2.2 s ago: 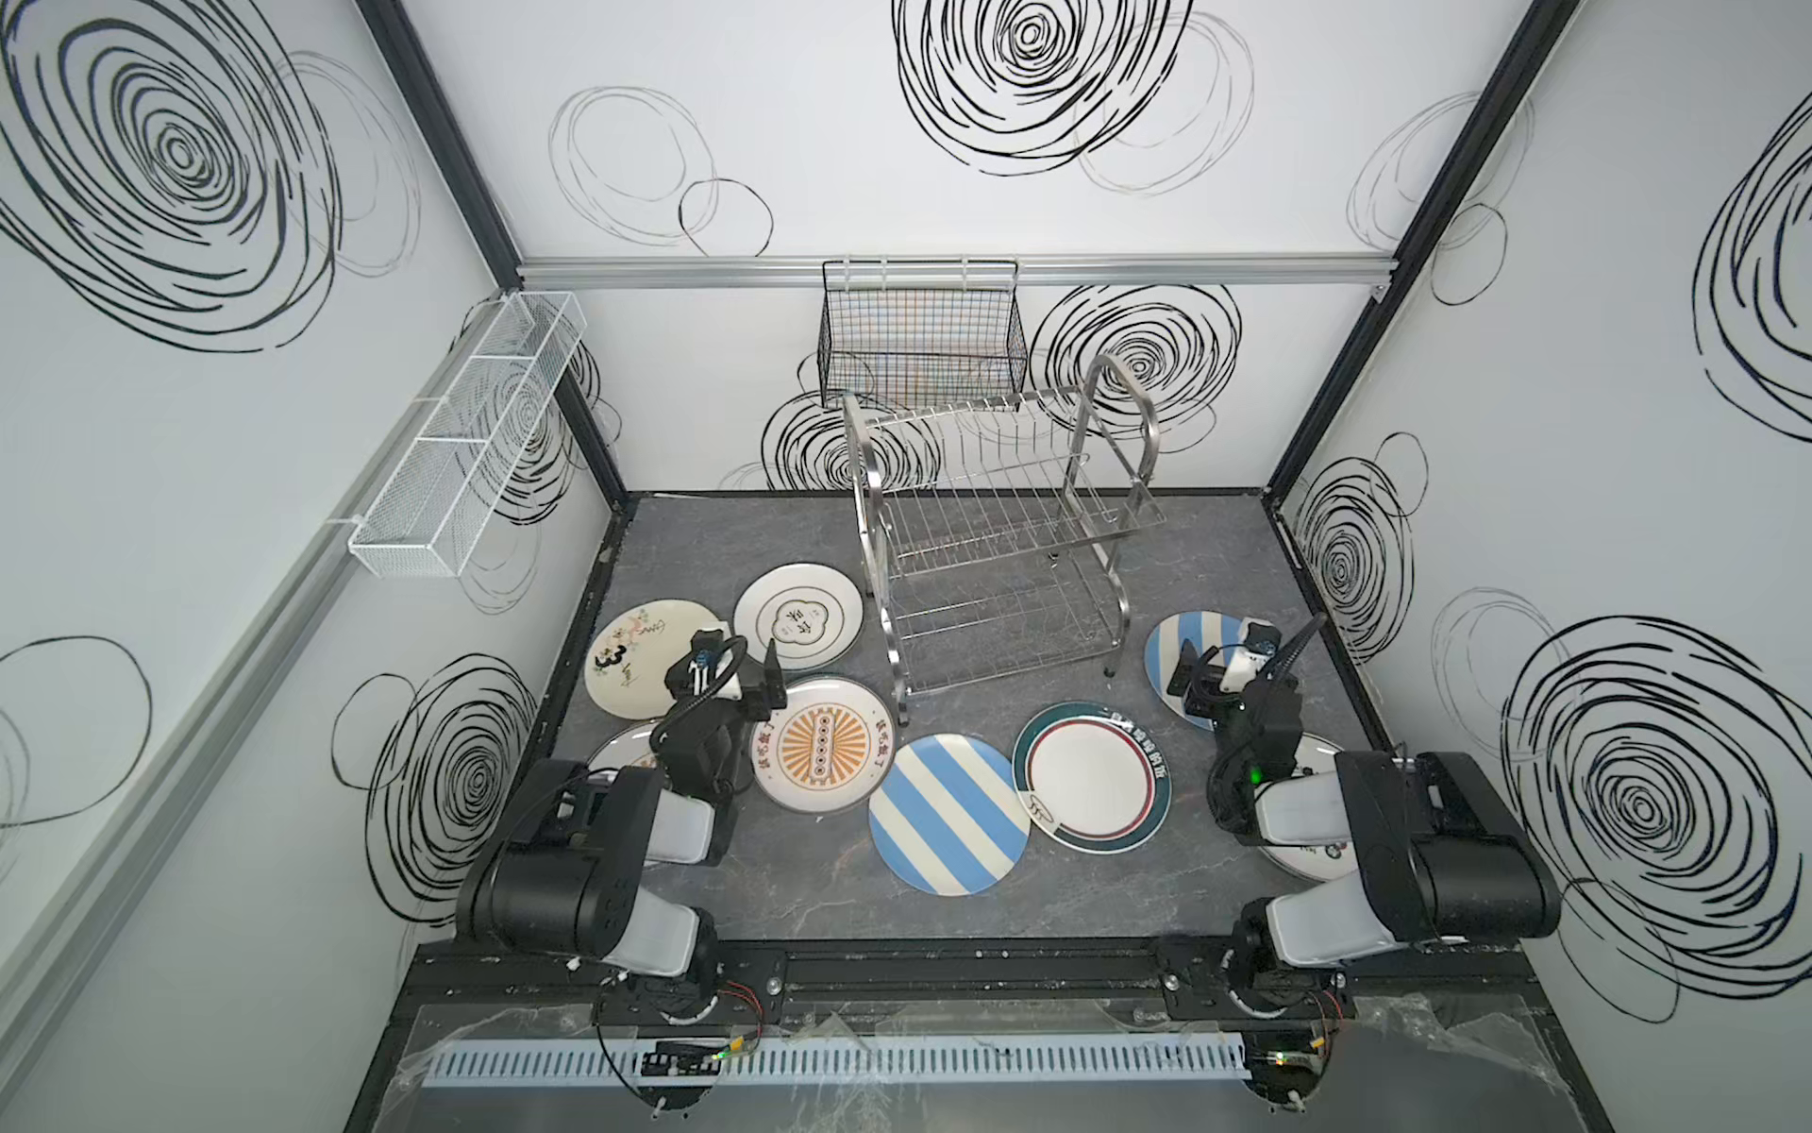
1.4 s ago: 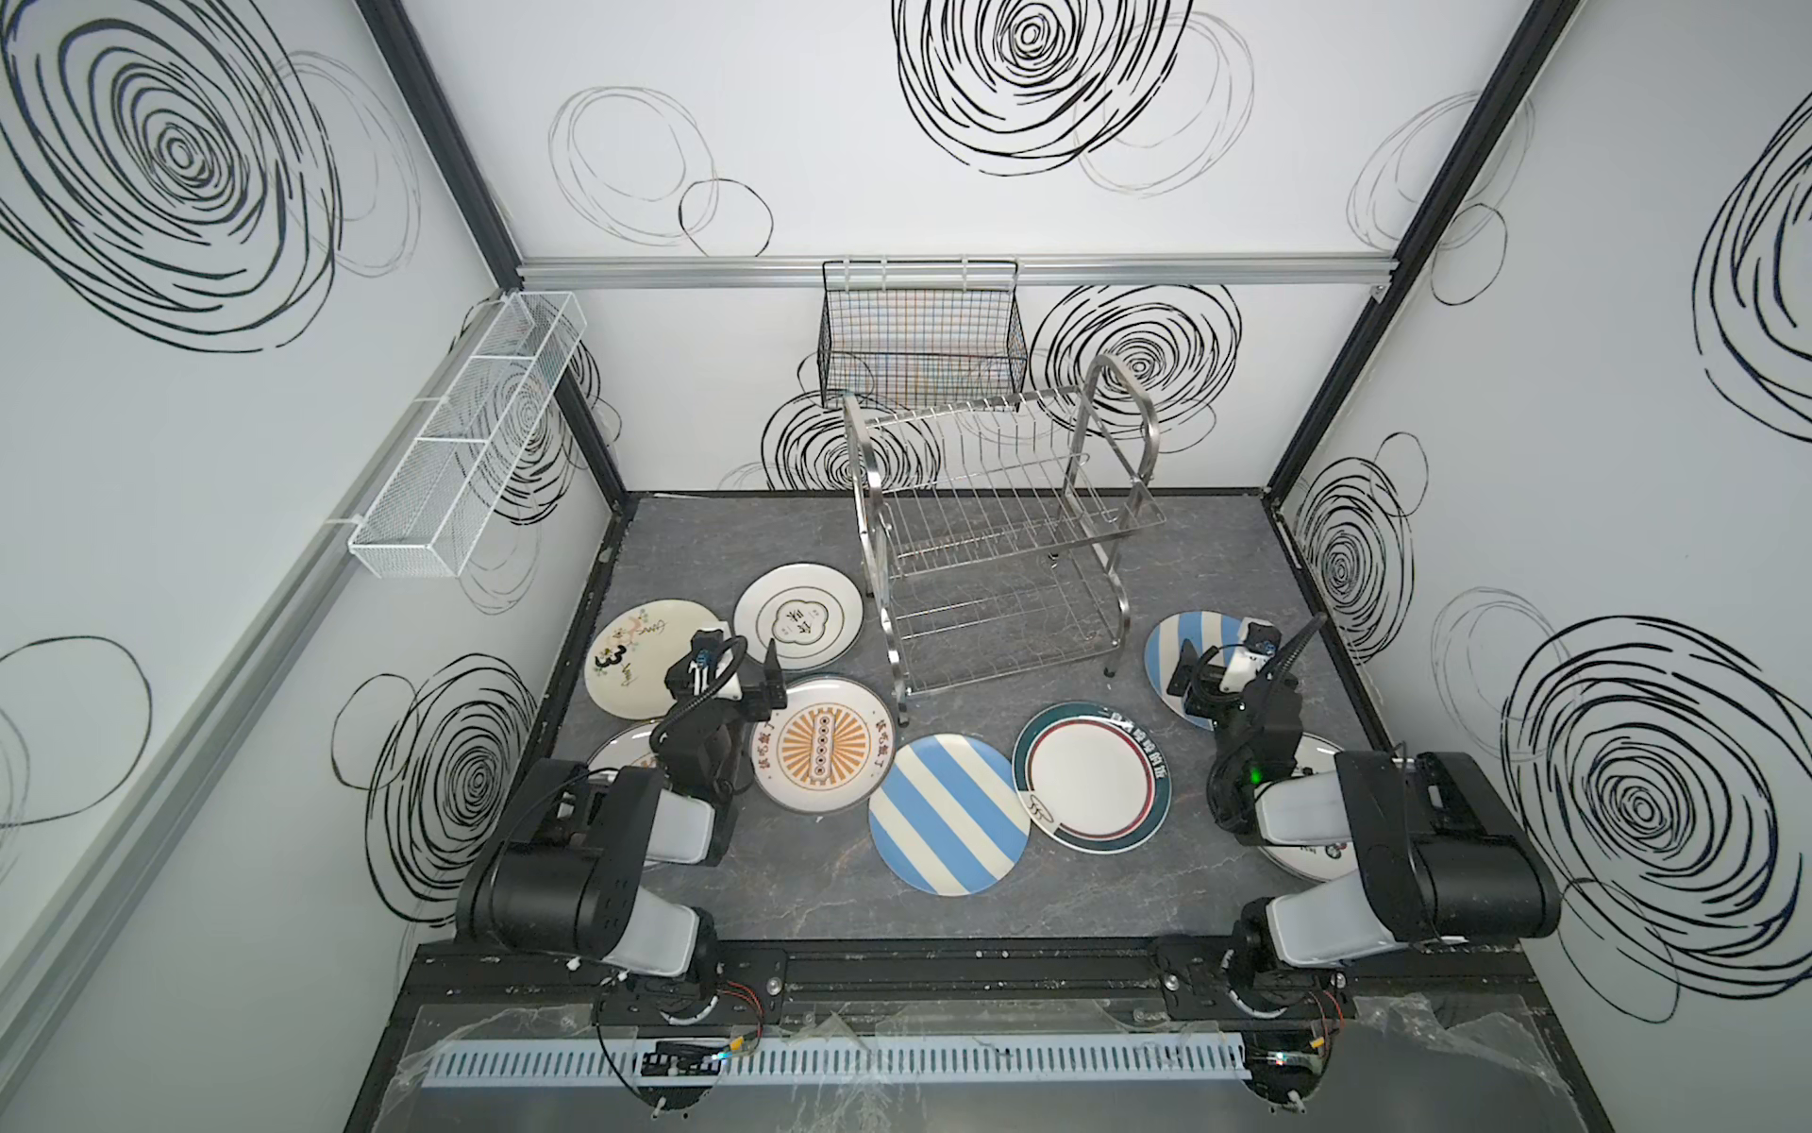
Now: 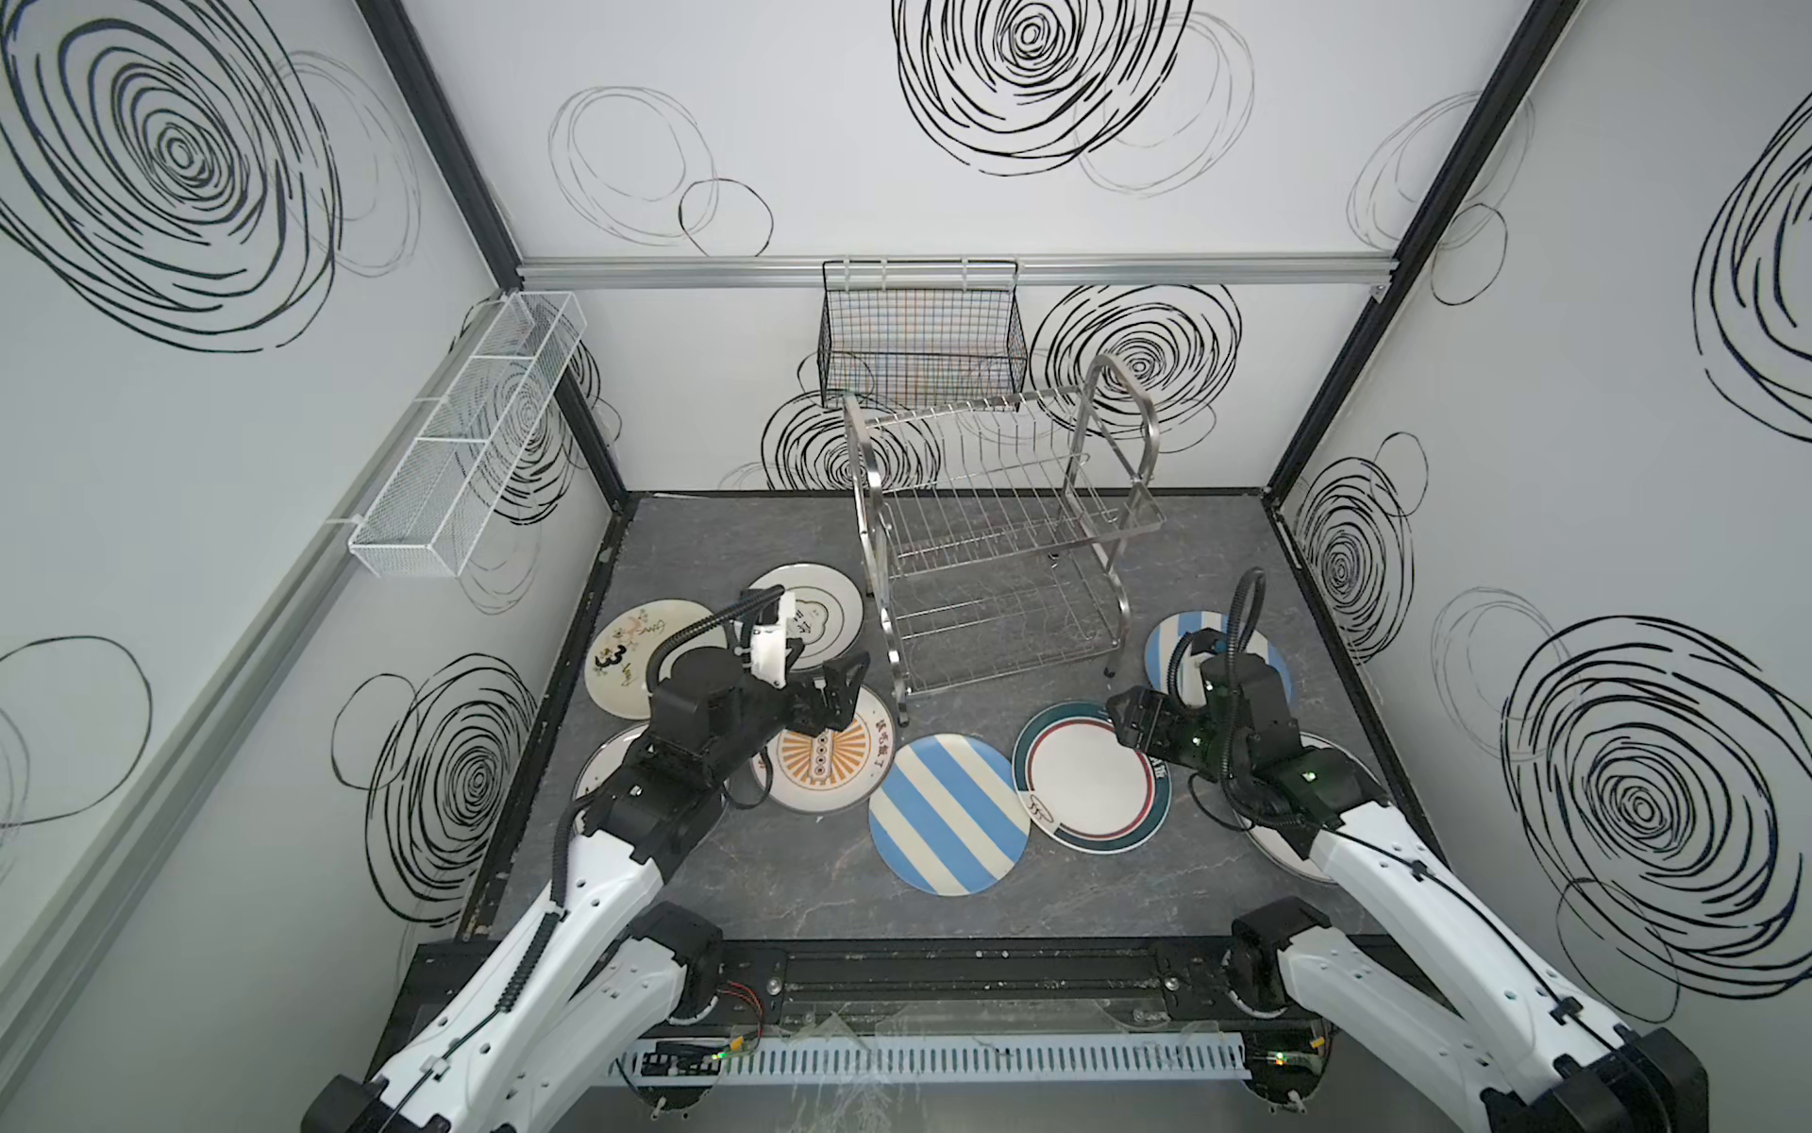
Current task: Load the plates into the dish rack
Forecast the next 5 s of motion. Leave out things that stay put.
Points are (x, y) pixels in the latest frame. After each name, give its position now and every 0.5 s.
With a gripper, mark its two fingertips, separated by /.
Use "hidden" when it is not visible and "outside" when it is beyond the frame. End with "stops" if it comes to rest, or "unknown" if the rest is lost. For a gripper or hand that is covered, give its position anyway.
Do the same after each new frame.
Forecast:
green-rimmed white plate: (1093, 779) (1093, 779) (1093, 779) (1093, 779) (1090, 779) (1089, 776) (1092, 771) (1103, 764) (1113, 738) (1112, 706) (1107, 625)
robot's left gripper: (805, 642)/(867, 658) (820, 680)/(874, 696) (822, 683)/(875, 698) (819, 682)/(873, 697) (818, 684)/(872, 697) (815, 685)/(870, 697) (813, 685)/(868, 696) (813, 685)/(868, 696) (818, 676)/(872, 688) (802, 639)/(858, 649) (805, 641)/(860, 651)
robot's right gripper: (1108, 704)/(1158, 721) (1119, 758)/(1171, 786) (1123, 800)/(1175, 831) (1133, 799)/(1169, 827) (1138, 798)/(1163, 818) (1146, 804)/(1156, 812) (1147, 793)/(1153, 798) (1166, 775)/(1171, 778) (1176, 741)/(1181, 744) (1190, 690)/(1196, 691) (1182, 619)/(1187, 619)

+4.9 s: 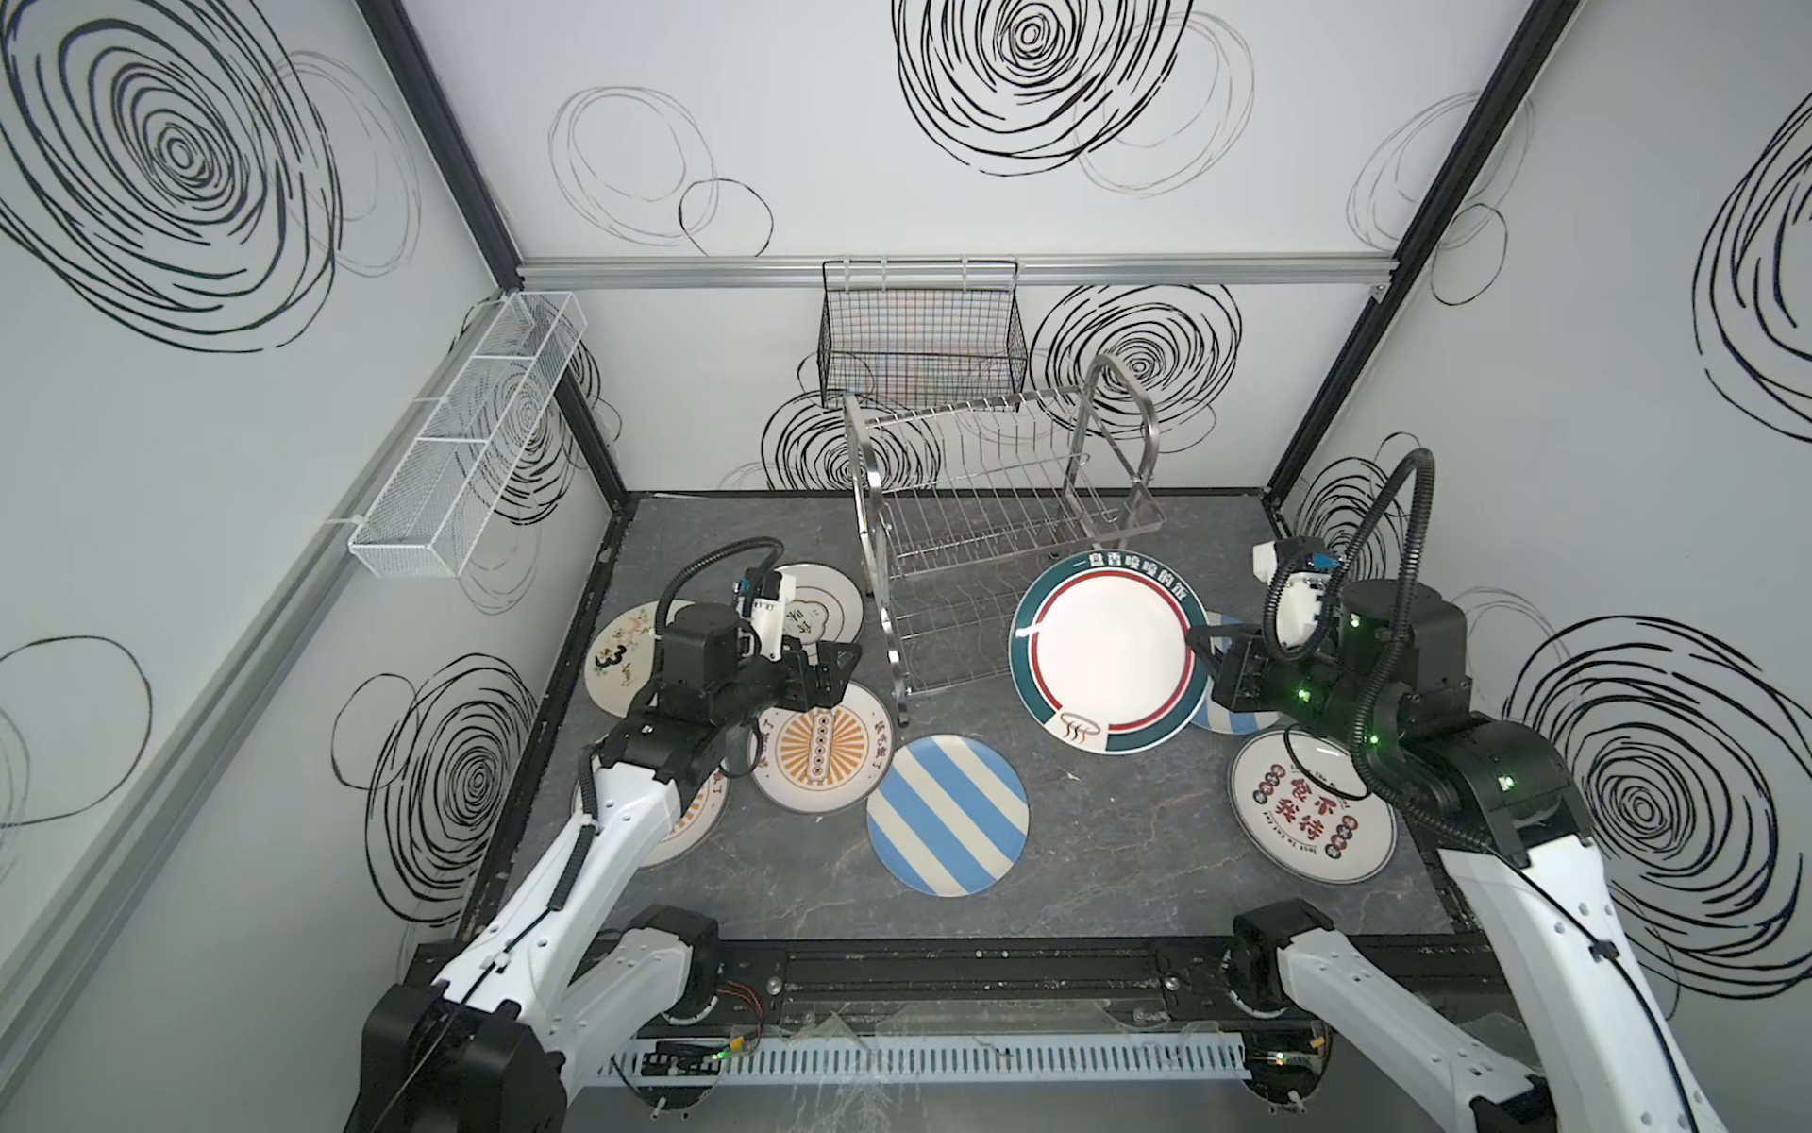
green-rimmed white plate: (1110, 651) (1107, 542) (1136, 381) (1089, 353) (1094, 353) (1090, 366) (1091, 382) (1098, 409) (1106, 428) stops
robot's right gripper: (1188, 635)/(1194, 635) (1193, 523)/(1199, 523) (1200, 367)/(1208, 368) (1143, 343)/(1151, 342) (1152, 346)/(1160, 345) (1136, 358)/(1143, 357) (1137, 373)/(1144, 372) (1144, 400)/(1152, 399) (1138, 410)/(1172, 408) (1114, 402)/(1180, 398) (1095, 392)/(1187, 383)

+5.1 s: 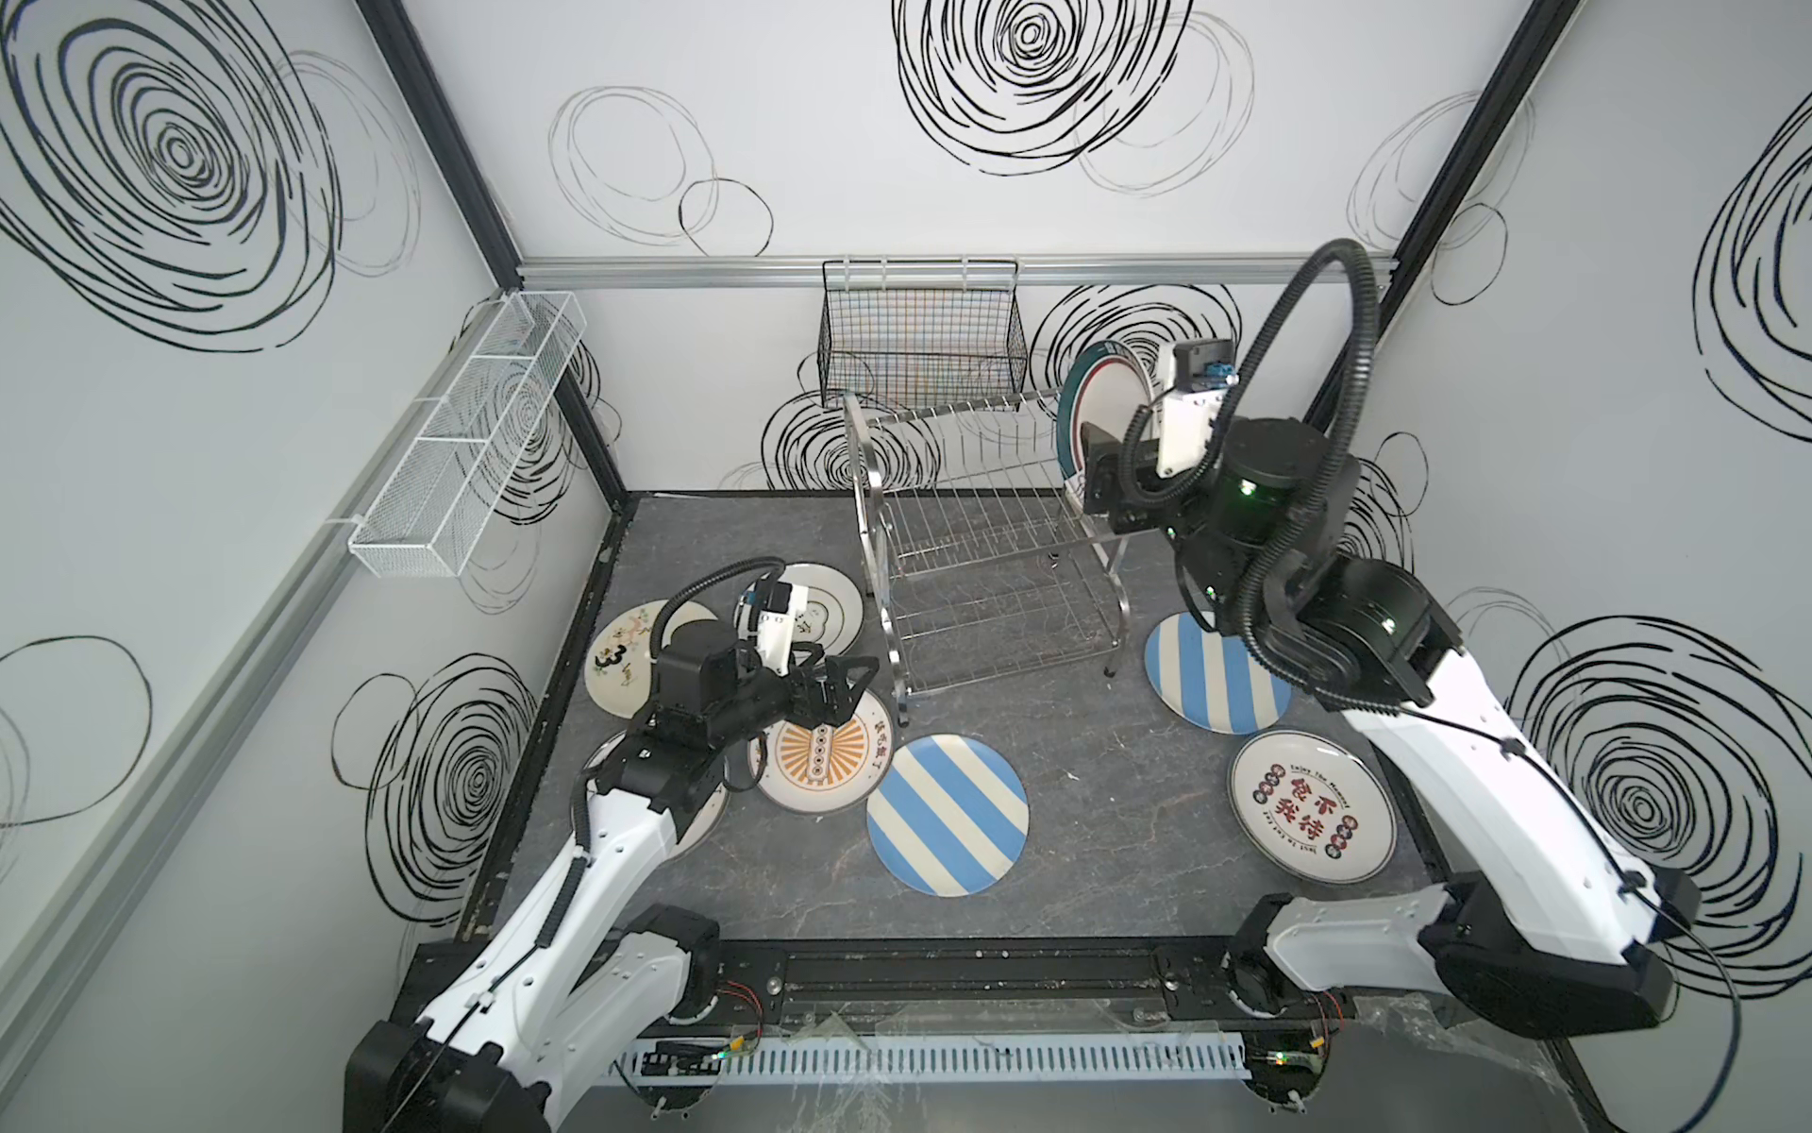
robot's left gripper: (825, 648)/(876, 665) (813, 646)/(867, 661) (820, 695)/(879, 699) (845, 754)/(909, 758) (845, 801)/(908, 806) (861, 799)/(921, 806) (869, 797)/(933, 808) (877, 827)/(941, 840) (878, 824)/(941, 838) (892, 812)/(953, 831) (908, 812)/(967, 834)
robot's right gripper: (1088, 427)/(1177, 414) (1043, 636)/(1105, 616) (1029, 763)/(1081, 749) (1020, 778)/(1065, 772) (1022, 801)/(1065, 797) (1010, 812)/(1051, 810) (1007, 811)/(1047, 808) (1009, 811)/(1049, 809) (1013, 810)/(1049, 808) (1016, 805)/(1047, 805) (1031, 809)/(1053, 811)

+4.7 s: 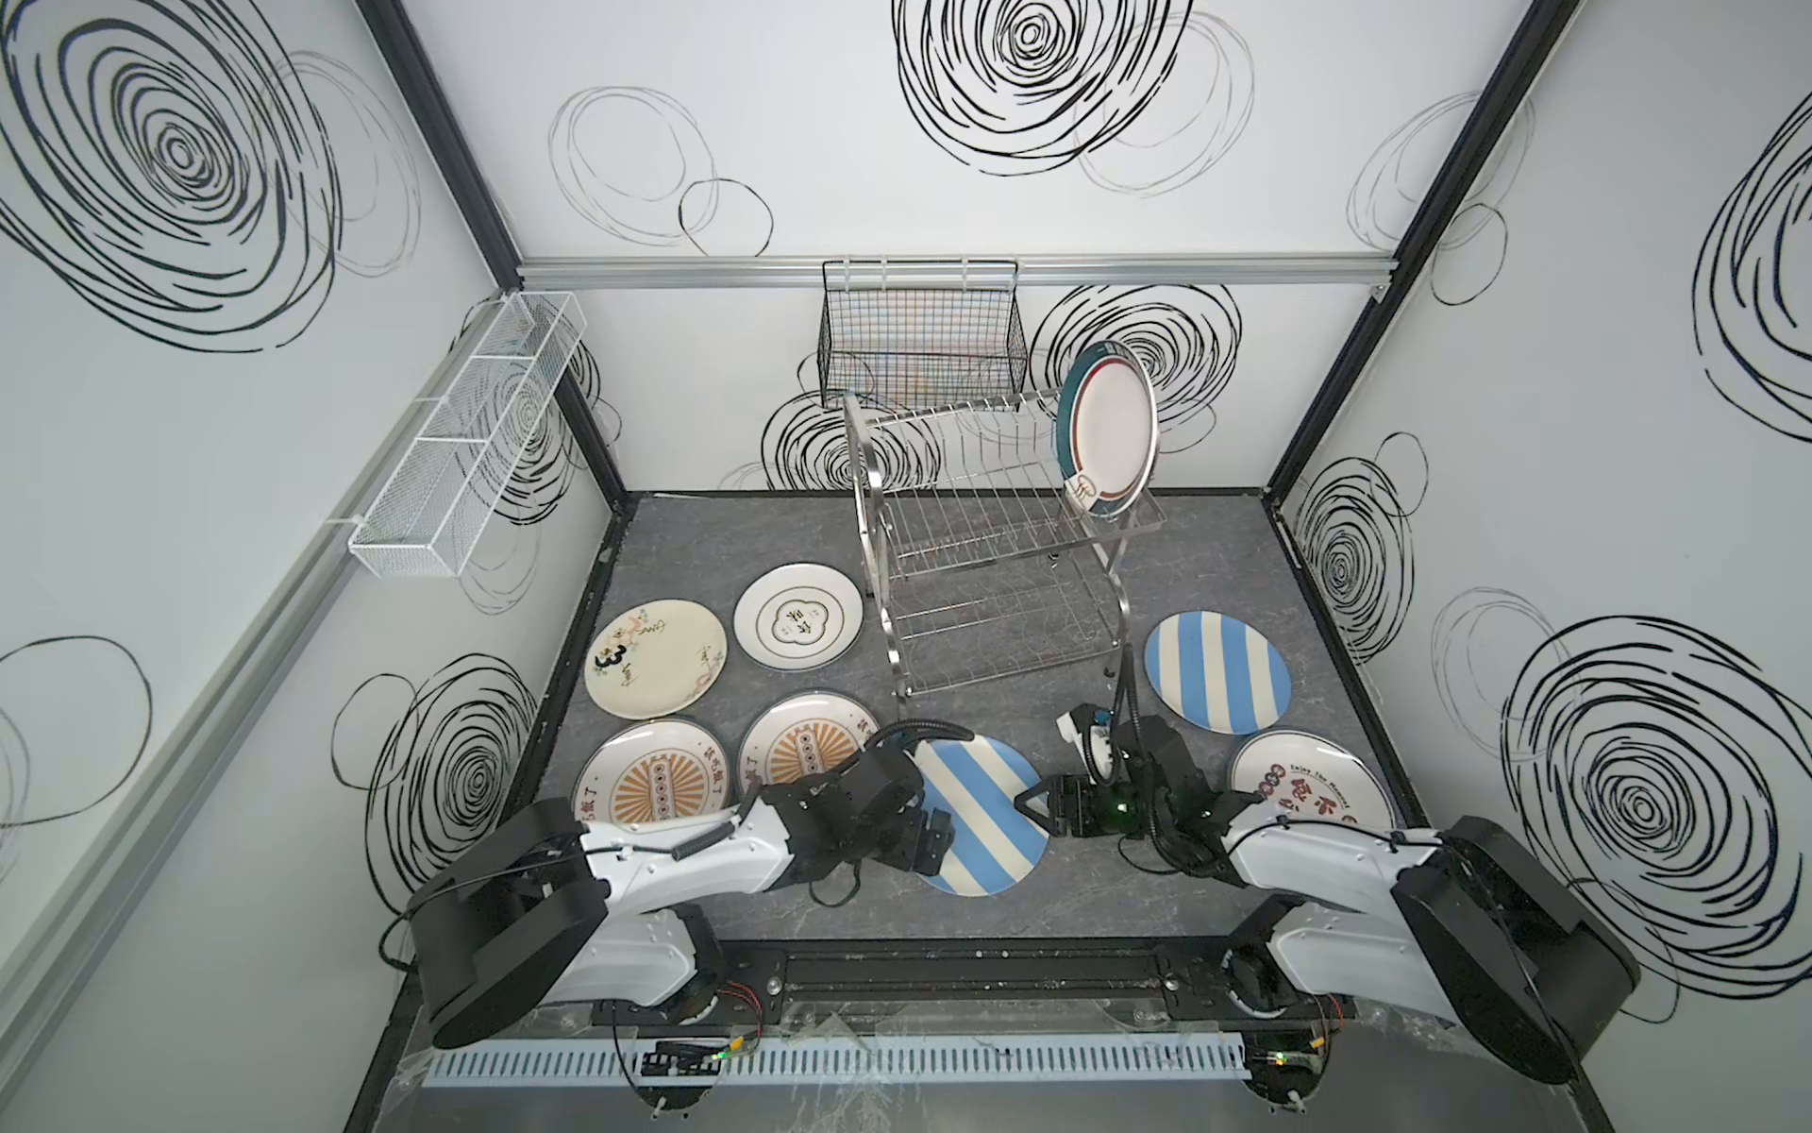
blue striped plate: (968, 816) (985, 817) (997, 814) (999, 795) (1007, 758) (1025, 656) (1064, 483) (1103, 388) (1096, 386) (1082, 389) (1082, 395)
robot's left gripper: (896, 813)/(956, 832) (919, 812)/(977, 837) (925, 812)/(983, 838) (918, 775)/(978, 796) (838, 680)/(896, 686) (803, 648)/(867, 658) stops
robot's right gripper: (1016, 806)/(1046, 806) (1036, 816)/(1052, 819) (1048, 808)/(1054, 809) (1052, 785)/(1055, 785) (1063, 759)/(1065, 759) (1073, 658)/(1076, 656) (1134, 461)/(1139, 461) (1149, 401)/(1156, 401) (1137, 394)/(1144, 394) (1119, 393)/(1126, 393) (1122, 397)/(1128, 397)

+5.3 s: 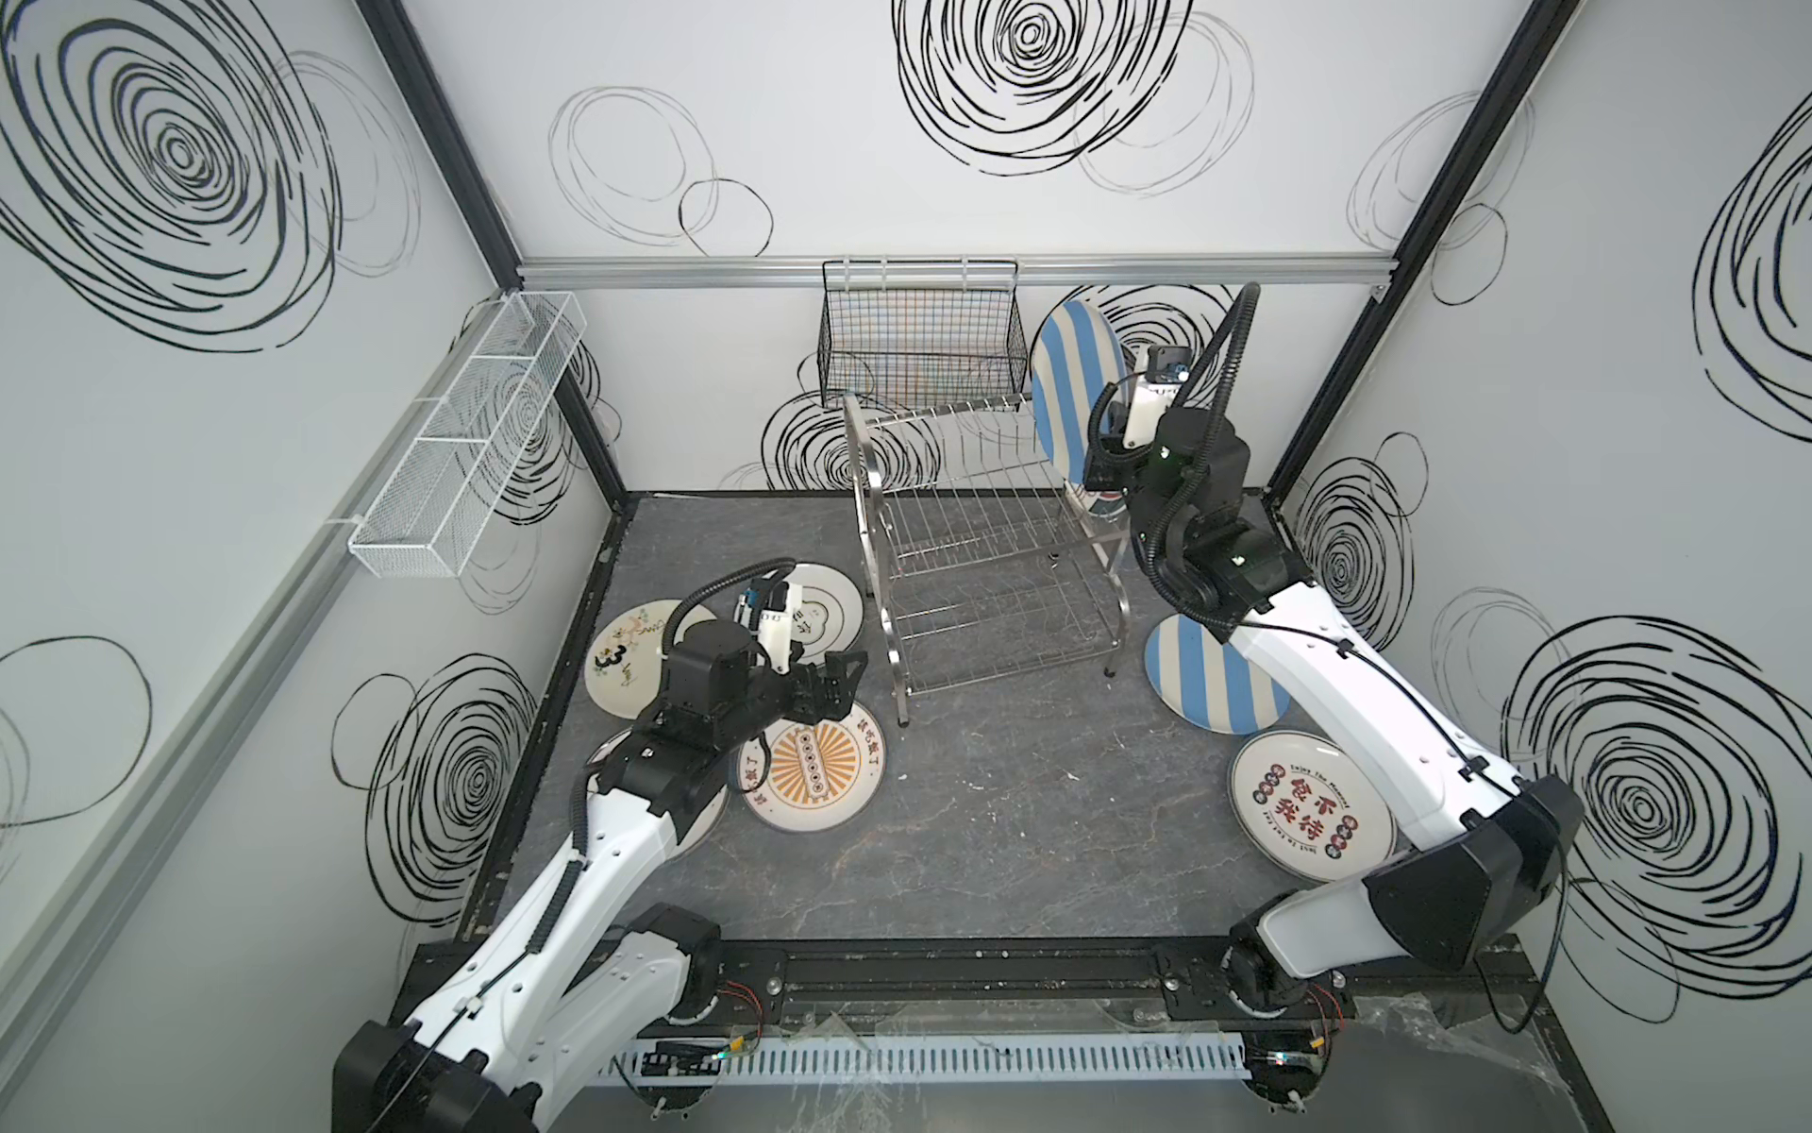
robot's right gripper: (1117, 405)/(1123, 405) (1113, 421)/(1118, 421) (1103, 419)/(1132, 419) (1098, 400)/(1149, 399) (1100, 374)/(1169, 370) (1059, 511)/(1126, 491) (1068, 715)/(1133, 707) (1140, 760)/(1208, 774) (1174, 755)/(1244, 774) (1185, 763)/(1254, 785) (1166, 759)/(1233, 779)

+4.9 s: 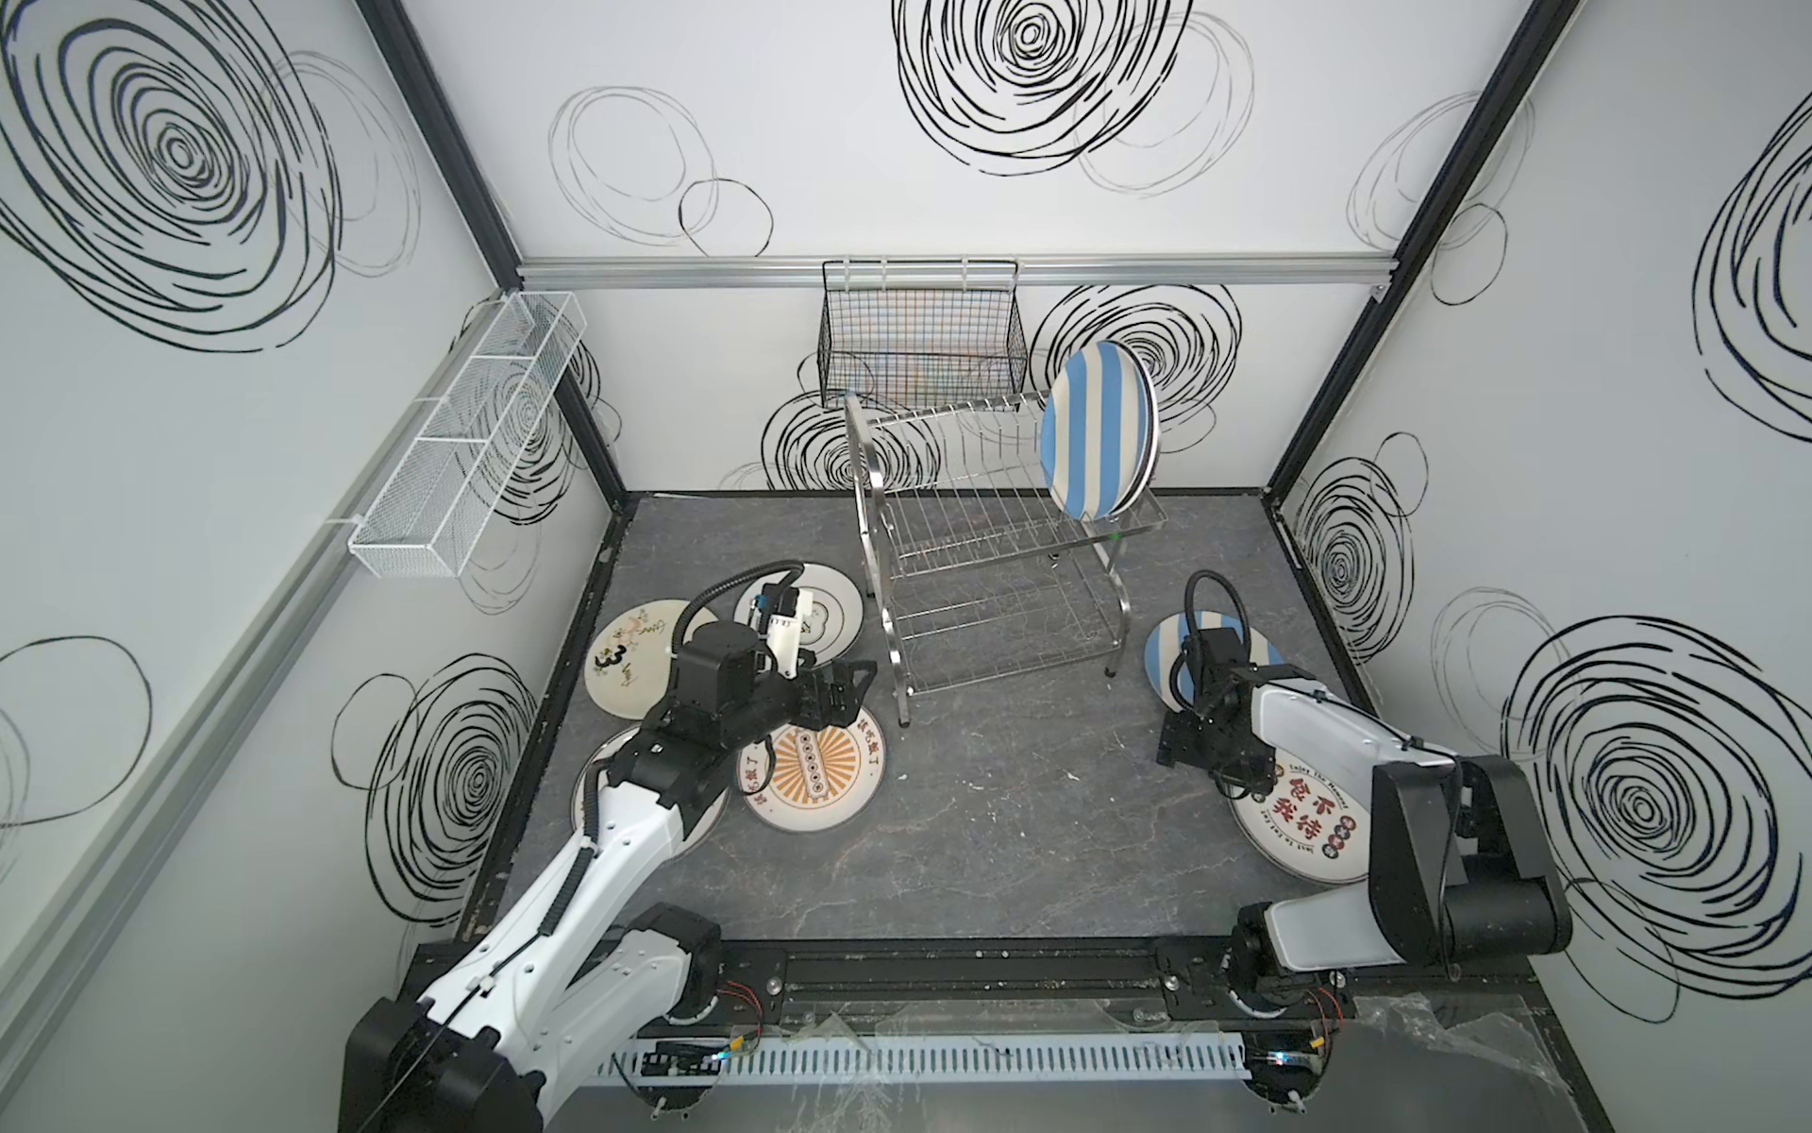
white plate with red characters: (1311, 807) (1266, 793) (1169, 793) (1081, 791) (1039, 799) stops
robot's left gripper: (819, 654)/(875, 668) (820, 655)/(877, 668) (829, 660)/(885, 676) (826, 678)/(883, 692) (849, 720)/(905, 736) (905, 778)/(959, 802) (930, 777)/(985, 801) (954, 776)/(1009, 803) (970, 769)/(1024, 796) stops
robot's right gripper: (1171, 760)/(1238, 781) (1132, 754)/(1194, 776) (1050, 775)/(1102, 792) (959, 793)/(1000, 799) (946, 776)/(990, 776) (1085, 792)/(1148, 807) (1088, 796)/(1137, 816) (1084, 796)/(1120, 813) (1085, 796)/(1104, 807) (1096, 804)/(1103, 808) (1101, 778)/(1106, 780)

